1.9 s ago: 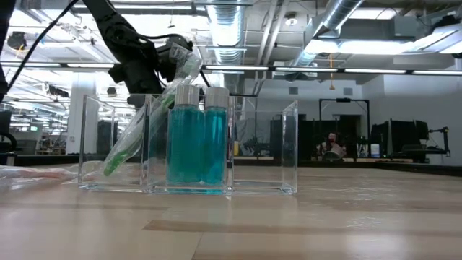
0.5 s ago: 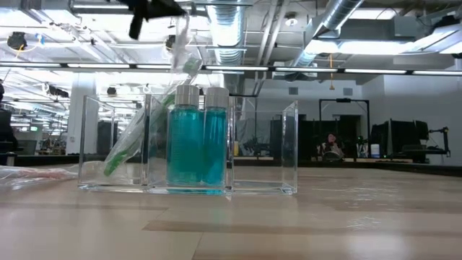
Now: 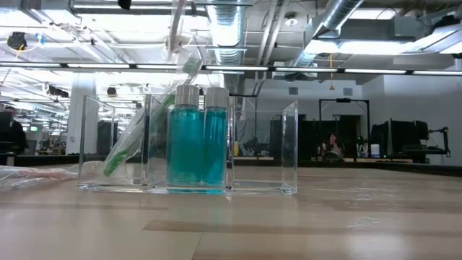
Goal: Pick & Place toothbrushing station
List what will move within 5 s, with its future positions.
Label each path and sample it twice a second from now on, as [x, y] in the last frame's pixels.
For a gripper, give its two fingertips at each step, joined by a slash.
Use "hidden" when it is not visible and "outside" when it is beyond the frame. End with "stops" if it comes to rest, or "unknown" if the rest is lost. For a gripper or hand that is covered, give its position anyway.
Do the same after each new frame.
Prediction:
wrapped orange toothbrush: [177, 14] [160, 30] [145, 64] [138, 83] [139, 93] [145, 96] [150, 100] [153, 103] stops
robot's left gripper: outside outside [171, 1]/[171, 1] [163, 14]/[163, 13] [160, 13]/outside outside [183, 61]/[194, 44] [180, 117]/[195, 105] [177, 143]/[192, 131] [184, 161]/[201, 149] [197, 173]/[209, 165]

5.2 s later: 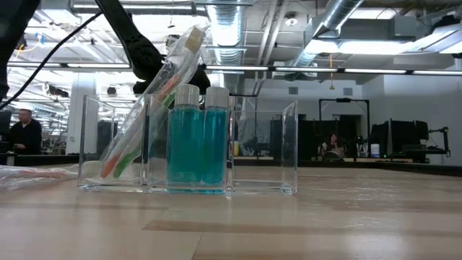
wrapped purple toothbrush: hidden hidden [216, 46] [178, 19] [145, 26] [128, 50] [115, 78] [114, 80] [120, 87] [128, 96] [134, 103]
robot's left gripper: [202, 170]/[203, 169] [234, 114]/[234, 114] outside outside outside [146, 22]/[146, 22] [129, 42]/[129, 42] [122, 16]/outside [129, 17]/outside [139, 52]/[136, 21] [113, 115]/[121, 98]

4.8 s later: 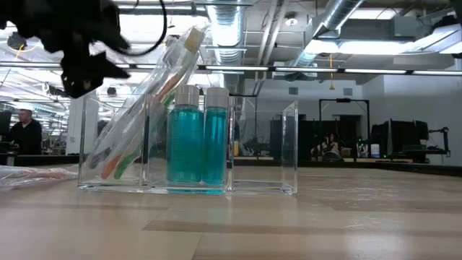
wrapped orange toothbrush: [35, 176] [35, 176] [35, 176] [34, 176] [56, 167] [163, 117] [192, 68] [231, 39] [274, 33] [281, 37] [277, 56]
robot's left gripper: [132, 76]/[132, 50] [78, 144]/[97, 130] [76, 163]/[98, 150] [80, 183]/[101, 172] [129, 159]/[129, 159] [181, 118]/[181, 118] [196, 55]/[196, 55] [225, 4]/[225, 4] outside outside [288, 6]/[288, 6]

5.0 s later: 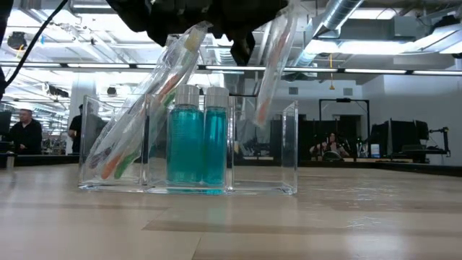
wrapped orange toothbrush: [277, 56] [274, 64] [278, 94] [293, 89] stops
robot's left gripper: [288, 6]/[288, 6] [287, 7]/[287, 7] [290, 12]/outside outside [204, 41]/[207, 28] [83, 81]/[73, 74] outside outside outside outside outside

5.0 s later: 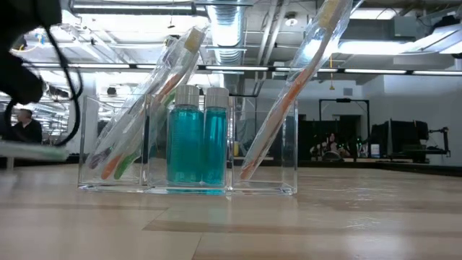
wrapped green and white toothbrush: [26, 151] [18, 29] hidden hidden hidden hidden hidden hidden hidden hidden hidden

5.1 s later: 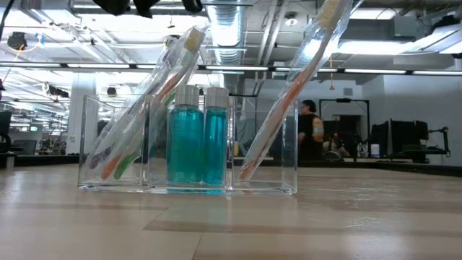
wrapped green and white toothbrush: hidden hidden hidden [308, 14] [304, 25] [289, 29] [269, 38] [268, 53] [268, 66] [269, 77] [270, 88]
robot's right gripper: outside outside outside [303, 9]/[303, 9] [302, 21]/[302, 21] [275, 30]/[275, 30] [257, 42]/[257, 42] [254, 65]/[254, 65] [252, 80]/[252, 80] [254, 91]/[254, 91] [253, 83]/[254, 99]

